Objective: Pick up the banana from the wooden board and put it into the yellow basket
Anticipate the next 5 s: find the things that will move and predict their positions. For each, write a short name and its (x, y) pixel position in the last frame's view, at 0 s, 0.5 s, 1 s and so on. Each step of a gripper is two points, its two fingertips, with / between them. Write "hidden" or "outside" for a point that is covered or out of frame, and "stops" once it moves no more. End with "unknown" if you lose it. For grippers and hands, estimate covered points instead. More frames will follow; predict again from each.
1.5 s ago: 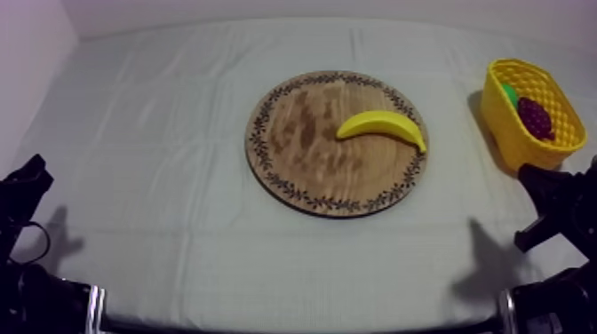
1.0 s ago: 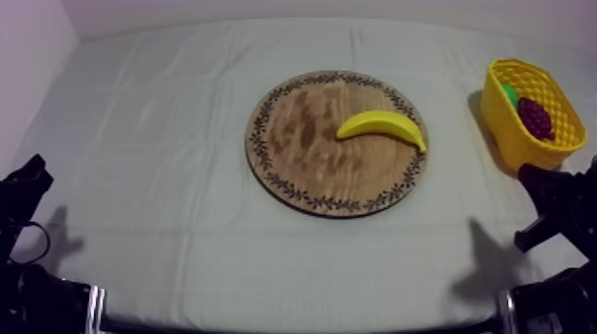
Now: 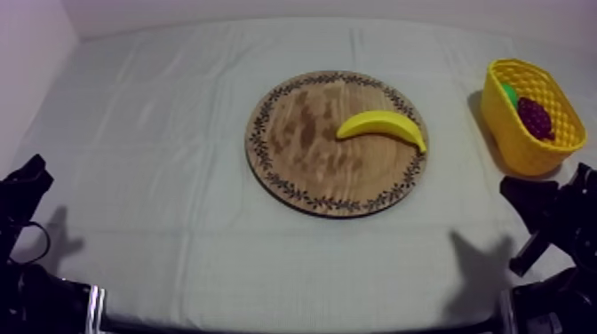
yellow banana: (382, 126) (382, 126) (382, 126) (382, 126) (382, 126) (382, 126) (382, 126) (382, 126) (382, 126) (384, 119) (386, 100)
robot's right gripper: (506, 180)/(506, 180) (511, 164)/(511, 164) (512, 90)/(512, 90) (477, 30)/(477, 29) outside (429, 25)/outside (415, 68)/(426, 10) (396, 112)/(405, 62) (382, 141)/(391, 95) (371, 143)/(382, 104) (372, 135)/(377, 116)

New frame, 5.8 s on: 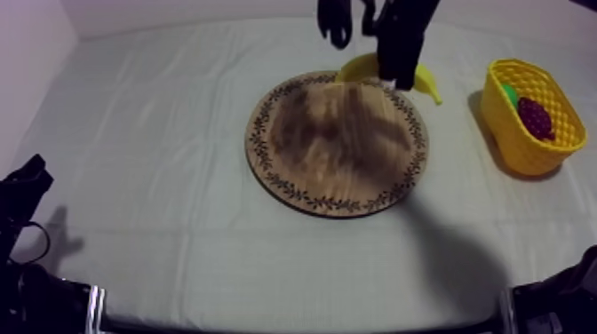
yellow banana: (391, 71) (421, 16) (473, 3) (546, 13) (585, 28) (574, 61) (554, 97) (540, 113) (529, 116) stops
robot's right gripper: (380, 75)/(386, 55) (408, 4)/outside outside outside (588, 26)/outside (566, 61)/(581, 55) (549, 102)/(565, 96) (537, 101)/(574, 91) (546, 90)/(584, 79) (574, 71)/outside (594, 82)/outside

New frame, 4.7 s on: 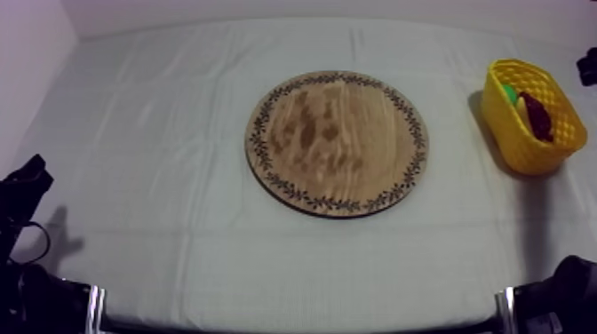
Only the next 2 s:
robot's right gripper: (583, 71)/outside (591, 95)/outside (581, 126)/(582, 126) (560, 161)/(560, 160) (565, 166)/(566, 166)

